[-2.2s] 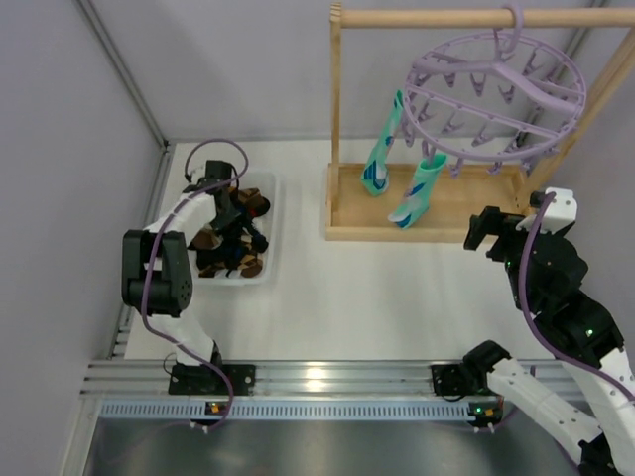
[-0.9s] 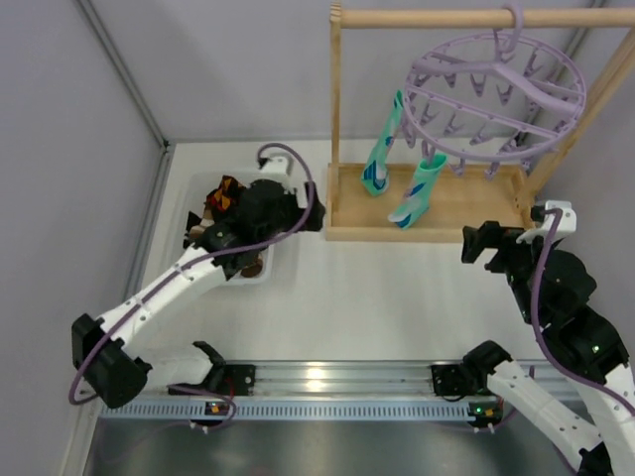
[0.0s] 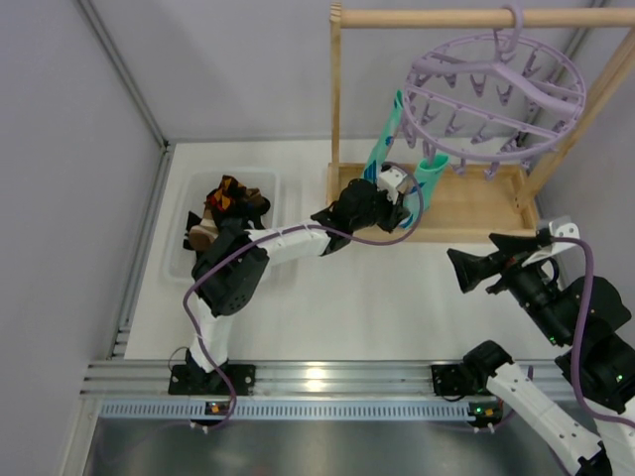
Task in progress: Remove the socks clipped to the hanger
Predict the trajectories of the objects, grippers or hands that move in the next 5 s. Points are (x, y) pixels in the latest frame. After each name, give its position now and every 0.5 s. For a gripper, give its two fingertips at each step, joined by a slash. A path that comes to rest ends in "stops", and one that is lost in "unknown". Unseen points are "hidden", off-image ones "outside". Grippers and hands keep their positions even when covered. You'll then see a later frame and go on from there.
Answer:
mint green patterned sock: (419, 191) (430, 206) (445, 226) (457, 229) (459, 231) (459, 232) (459, 239) (438, 270) (373, 241) (265, 178) (235, 196)
mint green patterned sock: (381, 153) (381, 152) (385, 157) (389, 163) stops
robot's left gripper: (407, 212)/(409, 214) (429, 219)/(429, 219) (442, 269)/(442, 269) (445, 277)/(445, 277) (453, 277)/(453, 277) (454, 278)/(454, 278) (455, 280)/(455, 280) (448, 288)/(449, 288) (353, 228)/(353, 228) (232, 167)/(232, 167) (233, 231)/(233, 231)
robot's right gripper: (451, 247)/(490, 233) (462, 239)/(503, 230) (467, 190)/(515, 188) (450, 173)/(486, 171) (453, 173)/(487, 171) (455, 172)/(480, 171) (458, 170)/(475, 169) (462, 167)/(473, 167) (455, 177)/(494, 179) (481, 195)/(526, 200) (464, 206)/(507, 208)

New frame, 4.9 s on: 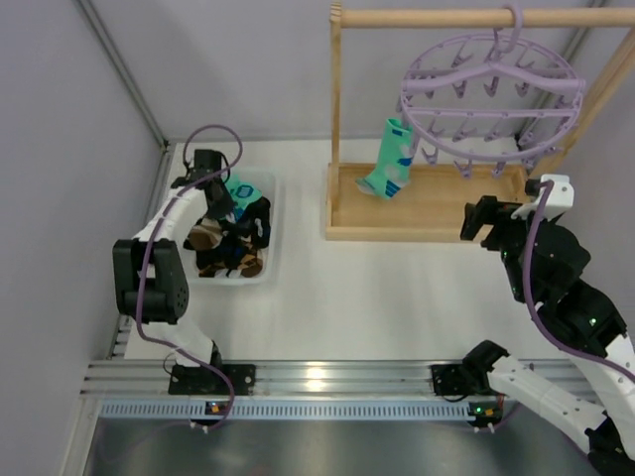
mint green patterned sock: (390, 162) (390, 162) (390, 162) (390, 162) (390, 162) (390, 162) (393, 169) (399, 192) (405, 215) (414, 231) (416, 239)
robot's left gripper: (227, 214)/(227, 214) (223, 228)/(233, 222) (203, 207)/(232, 187) (275, 219)/(308, 219) (249, 239)/(283, 249) (248, 254)/(281, 267) (249, 255)/(281, 267) (274, 244)/(301, 258) (329, 188)/(350, 204) (415, 161)/(436, 178) (446, 166)/(466, 179)
robot's right gripper: (468, 203)/(511, 206) (457, 215)/(501, 217) (437, 228)/(478, 228) (420, 230)/(458, 229) (400, 207)/(429, 198) (387, 181)/(412, 166) (387, 184)/(387, 184) (401, 195)/(401, 194) (404, 233)/(404, 233) (404, 252)/(404, 251) (405, 257)/(405, 256)

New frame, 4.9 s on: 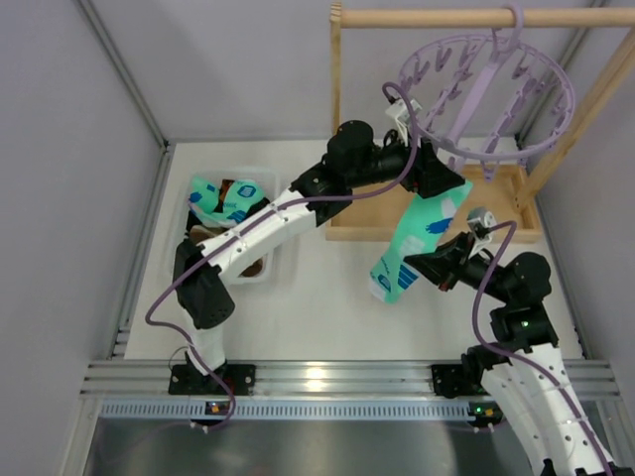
mint green patterned sock: (417, 238) (414, 244) (415, 245) (417, 243) (416, 244) (401, 272) (401, 278) (401, 270) (359, 254) (270, 228) (212, 227)
robot's left gripper: (444, 166)/(464, 179) (452, 160)/(472, 172) (451, 154)/(473, 169) (450, 151)/(467, 163) (459, 153)/(466, 159) (457, 150)/(464, 155) (445, 160)/(463, 171) (358, 181)/(392, 190) (199, 218)/(238, 208) (123, 242)/(163, 216) (129, 242)/(170, 218)
robot's right gripper: (404, 256)/(405, 256) (404, 261)/(404, 261) (404, 263)/(404, 262) (404, 263)/(404, 262) (404, 264)/(404, 263) (404, 269)/(404, 268) (406, 271)/(406, 270) (408, 263)/(408, 263) (355, 255)/(356, 254) (254, 198)/(255, 198) (221, 243)/(222, 241)

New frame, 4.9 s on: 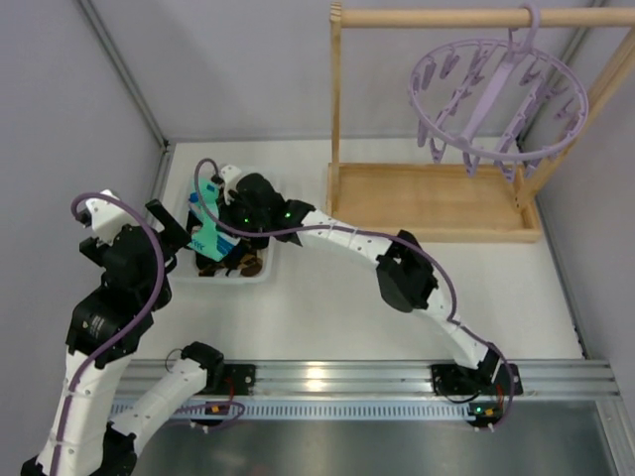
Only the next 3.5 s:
mint green patterned sock: (211, 226) (217, 232) (223, 238) (225, 230) stops
robot's left gripper: (128, 242)/(168, 218) (139, 247)/(179, 226) (148, 247)/(189, 229) (194, 240)/(234, 236) (207, 246)/(245, 243) (194, 247)/(232, 242) stops
robot's right gripper: (216, 231)/(218, 230) (221, 251)/(230, 243) (220, 224)/(236, 209) (311, 227)/(344, 206) (420, 239)/(463, 235) (451, 249)/(496, 250) stops

